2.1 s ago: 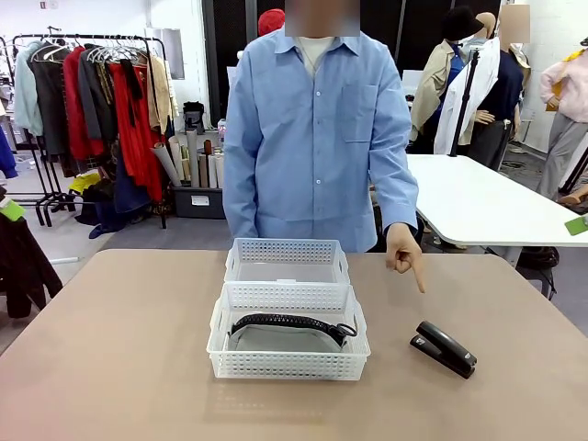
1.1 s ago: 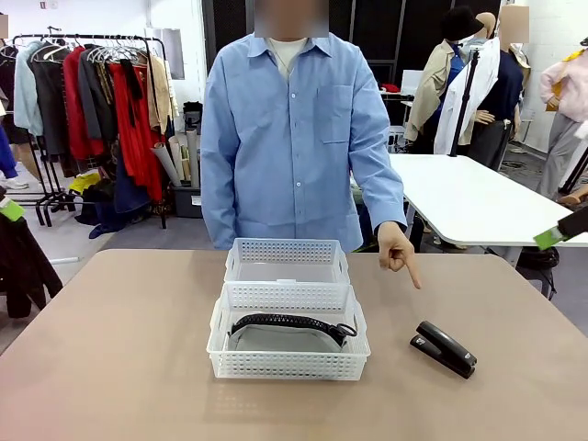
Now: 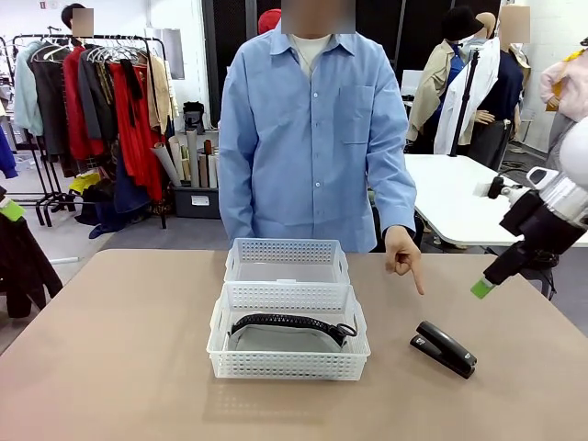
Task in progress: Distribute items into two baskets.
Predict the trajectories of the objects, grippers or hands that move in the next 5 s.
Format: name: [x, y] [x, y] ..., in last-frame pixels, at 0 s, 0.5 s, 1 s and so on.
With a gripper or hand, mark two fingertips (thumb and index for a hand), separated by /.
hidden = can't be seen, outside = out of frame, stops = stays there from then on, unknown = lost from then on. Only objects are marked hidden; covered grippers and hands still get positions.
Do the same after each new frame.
black stapler: [444, 349] [444, 349] [444, 349] [444, 349] [444, 349] [444, 349] [444, 349] [444, 347] [445, 347] [450, 315] [458, 263]
hand on the right: [390, 272]/[422, 294] [390, 271]/[421, 293] [390, 270]/[421, 293] [390, 269]/[421, 292] [390, 268]/[420, 291] [386, 262]/[411, 283] [372, 241]/[378, 253] outside outside outside outside
robot's right gripper: [494, 283]/[476, 294] [476, 304]/[458, 318] [463, 321]/[446, 338] [457, 326]/[441, 347] [454, 332]/[440, 355] [452, 335]/[439, 360] [449, 342]/[439, 360] [445, 349]/[441, 357] [446, 349]/[441, 357] [456, 324]/[452, 332] [459, 269]/[458, 278]

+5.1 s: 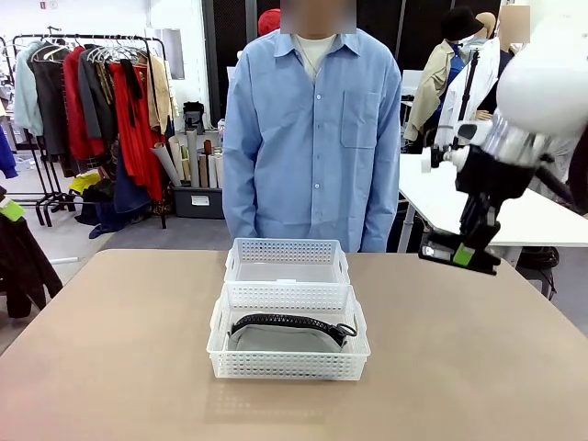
black stapler: [459, 253] [473, 220] [474, 220] [474, 220] [475, 220] [474, 220] [473, 220] [471, 220] [433, 212] [388, 208] [359, 214]
hand on the left: outside outside outside outside [306, 185]/[290, 209] [304, 191]/[289, 216] [302, 197]/[288, 223] [300, 203]/[287, 230] [300, 204]/[286, 231] stops
robot's right gripper: [459, 258]/[459, 266] [471, 224]/[473, 232] [474, 223]/[476, 231] [473, 223]/[475, 231] [473, 223]/[475, 231] [473, 223]/[475, 231] [473, 223]/[475, 231] [470, 224]/[473, 232] [431, 215]/[435, 222] [387, 211]/[390, 217] [355, 214]/[357, 220]

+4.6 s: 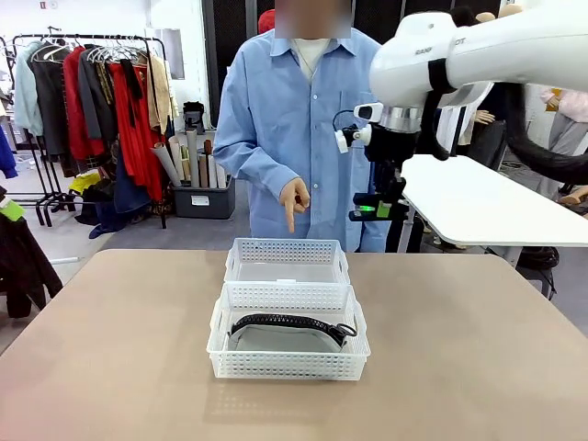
black stapler: [379, 208] [354, 215] [328, 223] [315, 232] [305, 244] [300, 259] [296, 271] [296, 276] stops
hand on the left: [306, 206]/[292, 232] [303, 205]/[289, 232] [300, 205]/[286, 231] [297, 204]/[284, 231] [294, 203]/[284, 226] outside outside outside outside outside outside
robot's right gripper: [380, 210]/[383, 216] [348, 217]/[350, 223] [327, 224]/[328, 230] [312, 236]/[313, 241] [305, 246]/[306, 251] [301, 258]/[302, 263] [297, 273]/[298, 278] [296, 272]/[299, 279] [296, 264]/[300, 277] [295, 258]/[300, 272] [295, 254]/[301, 269]

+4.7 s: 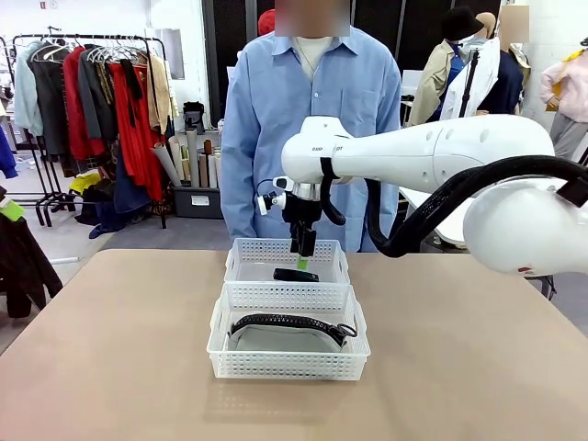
robot's right gripper: [295, 253]/[300, 268] [295, 255]/[301, 270] [295, 255]/[301, 270] [295, 255]/[301, 270] [298, 247]/[301, 262] [324, 228]/[322, 242] [379, 212]/[370, 221] [424, 216]/[415, 220] [481, 231]/[473, 236] [507, 244]/[501, 250] [509, 244]/[504, 250]

